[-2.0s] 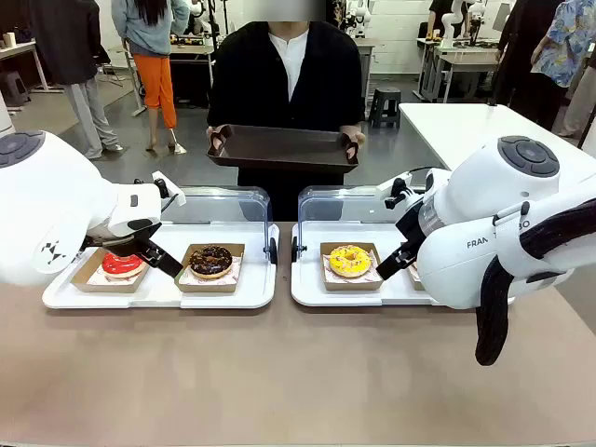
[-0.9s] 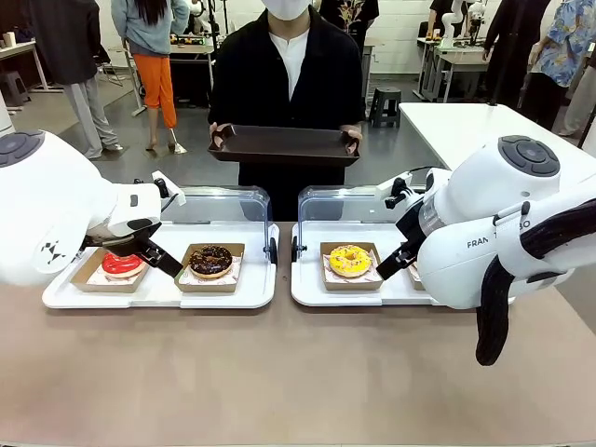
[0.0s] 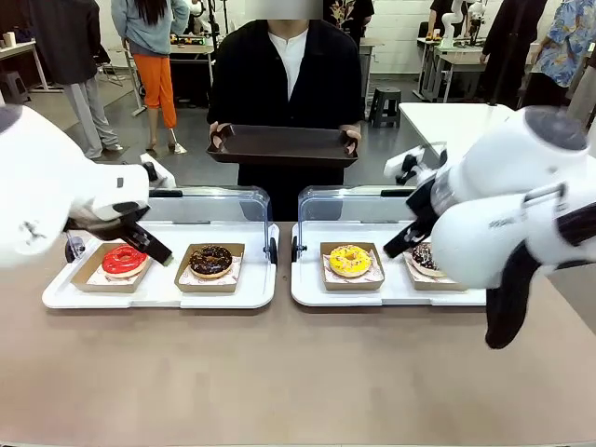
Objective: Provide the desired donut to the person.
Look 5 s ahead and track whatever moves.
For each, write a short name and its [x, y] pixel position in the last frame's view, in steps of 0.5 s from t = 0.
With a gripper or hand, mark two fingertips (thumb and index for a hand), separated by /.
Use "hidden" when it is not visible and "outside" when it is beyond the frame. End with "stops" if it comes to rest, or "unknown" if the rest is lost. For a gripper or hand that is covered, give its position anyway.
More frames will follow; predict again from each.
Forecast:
dark serving tray with handles: [283, 146] [282, 147] [283, 147] [283, 147] [283, 147] [283, 147] [283, 146] [283, 146] [282, 144] [276, 139] [271, 138]
hand on the left: [225, 126]/[218, 146] [225, 126]/[216, 148] [225, 127]/[217, 148] [227, 127]/[218, 148] [227, 127]/[219, 149] [226, 127]/[218, 149] [225, 128]/[217, 149] [229, 132]/[217, 149] [225, 132]/[215, 149] [217, 128]/[208, 147] [212, 126]/[203, 145]
hand on the right: [341, 128]/[350, 152] [341, 128]/[350, 153] [342, 128]/[351, 153] [343, 129]/[351, 153] [344, 128]/[352, 153] [345, 127]/[352, 152] [345, 126]/[352, 150] [347, 128]/[352, 150] [353, 128]/[352, 150] [366, 124]/[366, 150] [420, 133]/[429, 160]
robot's left gripper: [171, 265]/[141, 244] [112, 209]/[80, 185] [81, 170]/[43, 143] [83, 170]/[47, 144] [67, 154]/[64, 151] [14, 135]/[38, 131] outside/[24, 126] outside/[19, 121] stops
robot's right gripper: [418, 238]/[385, 259] [478, 188]/[439, 213] [518, 176]/[476, 205] [516, 173]/[475, 201] [520, 172]/[514, 182] [566, 150]/outside [592, 150]/outside outside stops

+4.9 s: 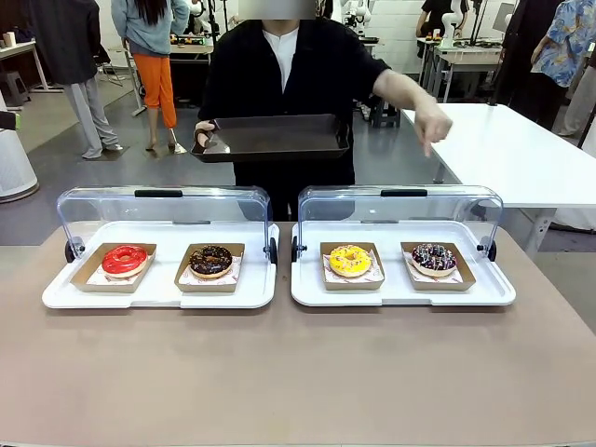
hand on the right: [420, 131]/[427, 156] [422, 140]/[434, 172] [420, 139]/[433, 169] [417, 138]/[429, 167] [427, 142]/[439, 172] [429, 144]/[439, 178] stops
robot's right gripper: outside outside outside outside outside [571, 203]/outside [514, 217]/[527, 243] [498, 221]/[504, 247] [499, 219]/[504, 246] [488, 219]/[494, 248] [470, 234]/[479, 265]

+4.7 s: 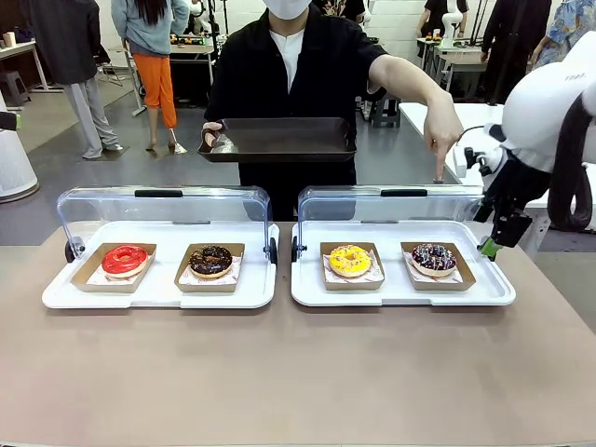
hand on the right: [429, 145]/[439, 182] [428, 145]/[437, 180] [426, 148]/[435, 179] [424, 149]/[434, 179] [423, 147]/[433, 179] [423, 145]/[433, 179] [424, 142]/[434, 178] [422, 141]/[431, 171] [408, 133]/[413, 143] [377, 126]/[389, 141] [348, 128]/[357, 147]
robot's right gripper: [479, 223]/[486, 253] [466, 244]/[477, 274] [463, 250]/[475, 279] [463, 250]/[475, 280] [459, 261]/[471, 290] [454, 274]/[466, 302] [456, 274]/[468, 303] [457, 275]/[469, 303] [458, 274]/[468, 301] [458, 281]/[466, 301] [459, 289]/[461, 295]

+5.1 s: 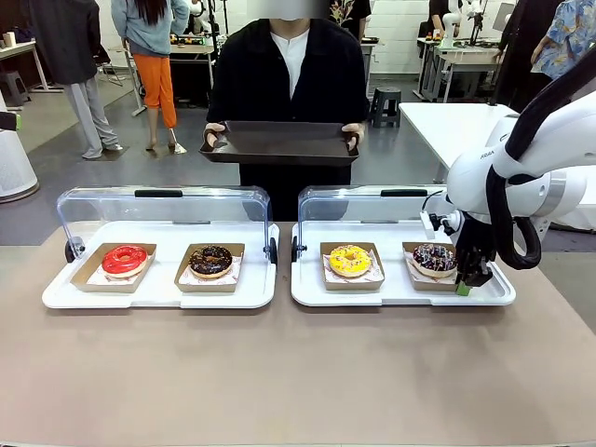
chocolate sprinkle donut in a cardboard box: [438, 265] [439, 267] [449, 265] [462, 263] [487, 242] [490, 191] [475, 170] [479, 171] [479, 171] [478, 169] [477, 163]
dark serving tray with handles: [280, 142] [281, 142] [281, 143] [280, 143] [281, 139] [282, 139] [283, 140] [283, 140] [282, 163] [282, 177] [282, 178]
hand on the left: [224, 128]/[213, 145] [225, 128]/[214, 145] [225, 128]/[213, 145] [224, 128]/[212, 144] [224, 125]/[213, 142] [225, 125]/[214, 142] [225, 125]/[213, 141] [221, 124]/[208, 141] [211, 144]/[199, 160] [205, 156]/[194, 171] [206, 156]/[195, 171]
hand on the right: [343, 129]/[351, 148] [343, 129]/[353, 149] [343, 127]/[353, 149] [343, 125]/[352, 148] [343, 125]/[354, 143] [345, 127]/[355, 144] [346, 126]/[356, 144] [351, 124]/[362, 144] [356, 141]/[368, 162] [360, 150]/[373, 172] [360, 147]/[373, 172]
robot's right gripper: [459, 291]/[460, 294] [459, 291]/[460, 292] [460, 289]/[460, 289] [483, 278]/[483, 279] [520, 262]/[521, 262] [532, 200]/[532, 200] [506, 177]/[506, 178] [511, 178]/[512, 178] stops

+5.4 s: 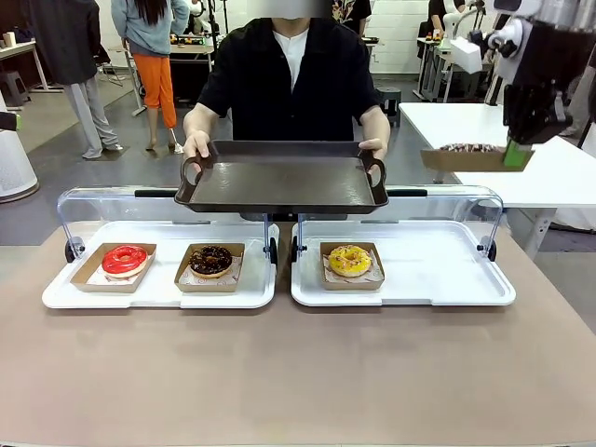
chocolate sprinkle donut in a cardboard box: [476, 158] [435, 114] [383, 118] [346, 135] [330, 151] [332, 160] [332, 164] [332, 165] [332, 166] [330, 166] [329, 162]
robot's right gripper: [509, 163]/[509, 163] [474, 111]/[474, 112] [412, 119]/[412, 119] [363, 145]/[363, 145] [347, 158]/[348, 159] [350, 168]/[350, 168] [351, 173]/[351, 175] [351, 170]/[353, 180] [349, 158]/[354, 179] [345, 152]/[355, 173] [397, 130]/[413, 152]

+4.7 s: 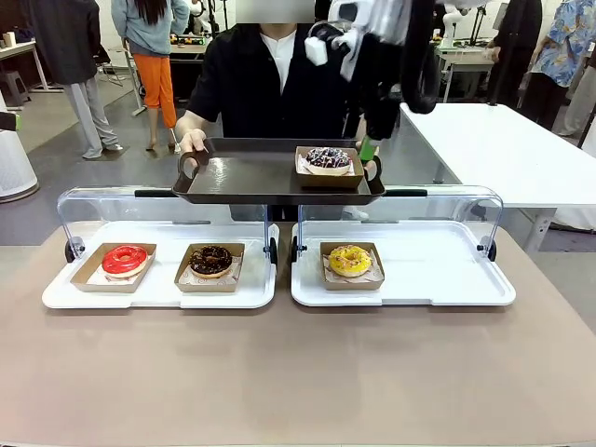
chocolate sprinkle donut in a cardboard box: [329, 166] [329, 160] [329, 154] [330, 147] [330, 138] [332, 138] [335, 142] [336, 143] [337, 143] [341, 143] [346, 144]
dark serving tray with handles: [279, 172] [280, 167] [281, 162] [284, 154] [290, 143] [295, 143] [298, 146] [298, 148] [299, 148] [303, 147] [310, 146]
hand on the left: [201, 149]/[192, 166] [203, 145]/[194, 162] [204, 142]/[195, 159] [209, 135]/[200, 155] [221, 128]/[214, 146] [229, 129]/[223, 146] [233, 131]/[226, 149] [234, 133]/[227, 150] [237, 132]/[230, 150] [239, 127]/[230, 145] [225, 100]/[216, 115]
hand on the right: [360, 145]/[370, 168] [360, 140]/[369, 164] [359, 135]/[369, 160] [359, 129]/[369, 154] [361, 124]/[367, 144] [361, 126]/[367, 145] [360, 129]/[367, 149] [359, 131]/[367, 151] [361, 132]/[368, 152] [366, 133]/[372, 152] [372, 134]/[378, 153]
robot's right gripper: [348, 139]/[362, 160] [441, 140]/[456, 162] [472, 158]/[486, 182] [471, 156]/[485, 180] [471, 156]/[485, 180] [473, 150]/[491, 174] [502, 140]/[515, 155] [536, 155]/[557, 175] [559, 163]/[580, 186] stops

